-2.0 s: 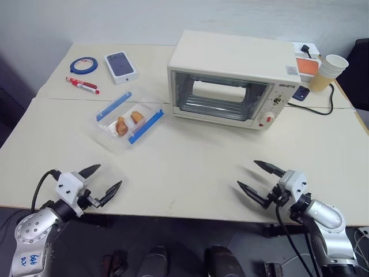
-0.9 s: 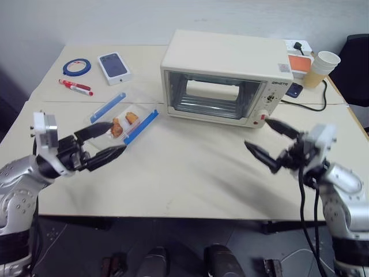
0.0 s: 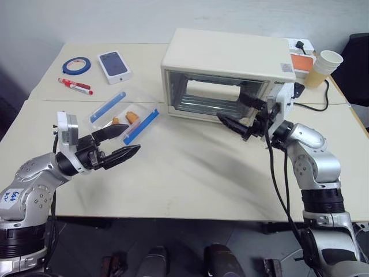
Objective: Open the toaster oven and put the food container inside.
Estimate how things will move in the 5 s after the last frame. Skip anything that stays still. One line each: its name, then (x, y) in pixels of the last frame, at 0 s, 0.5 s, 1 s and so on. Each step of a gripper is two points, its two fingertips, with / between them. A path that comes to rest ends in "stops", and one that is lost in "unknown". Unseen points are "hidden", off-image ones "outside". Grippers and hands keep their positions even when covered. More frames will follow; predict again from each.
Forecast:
clear plastic food container with blue clips: (125, 118) (127, 117) (129, 117) (130, 116) (126, 117) (125, 118) (125, 118) (125, 118) (124, 121) (115, 121) (134, 116)
glass toaster oven door with white handle: (212, 97) (213, 110) (214, 123) (211, 137) (206, 139) (204, 140) (204, 140) (204, 140) (204, 140) (205, 140) (207, 141)
left gripper: (129, 126)/(141, 146) (148, 121)/(156, 134) (168, 116)/(171, 123) (173, 126)/(175, 129) (135, 127)/(143, 136) (96, 142)/(108, 150) (102, 136)/(107, 143) (108, 130)/(106, 135) (111, 135)/(109, 138) (93, 129)/(93, 133) (103, 118)/(103, 125)
right gripper: (217, 114)/(238, 95) (226, 138)/(245, 117) (235, 162)/(251, 139) (248, 183)/(263, 159) (234, 169)/(249, 142) (220, 159)/(235, 130) (217, 162)/(231, 132) (214, 166)/(226, 135) (214, 166)/(227, 136) (216, 167)/(230, 137) (228, 172)/(243, 144)

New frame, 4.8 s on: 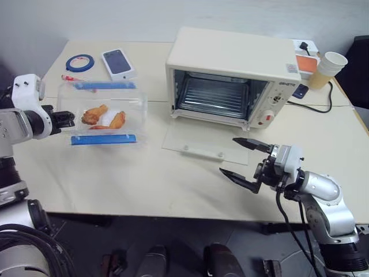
clear plastic food container with blue clips: (103, 111) (179, 124) (212, 127) (214, 126) (213, 124) (212, 123) (217, 98) (215, 93) stops
glass toaster oven door with white handle: (207, 141) (207, 141) (207, 141) (207, 141) (208, 141) (209, 141) (207, 141) (205, 140) (204, 139) (204, 138) (209, 117)
left gripper: (74, 115)/(74, 123) (147, 121)/(146, 127) (181, 119)/(180, 123) (182, 104)/(182, 107) (184, 122)/(184, 125) (187, 140)/(187, 142) (197, 107)/(197, 109) (183, 110)/(184, 112) (157, 130)/(158, 134) (142, 138)/(143, 141) (137, 131)/(138, 133)
right gripper: (219, 168)/(232, 139) (241, 177)/(259, 151) (249, 180)/(271, 155) (250, 181)/(273, 156) (242, 164)/(254, 151) (235, 148)/(236, 147) (233, 117)/(234, 115) (243, 127)/(244, 125) (257, 156)/(258, 154) (247, 161)/(248, 159) (240, 121)/(242, 119)

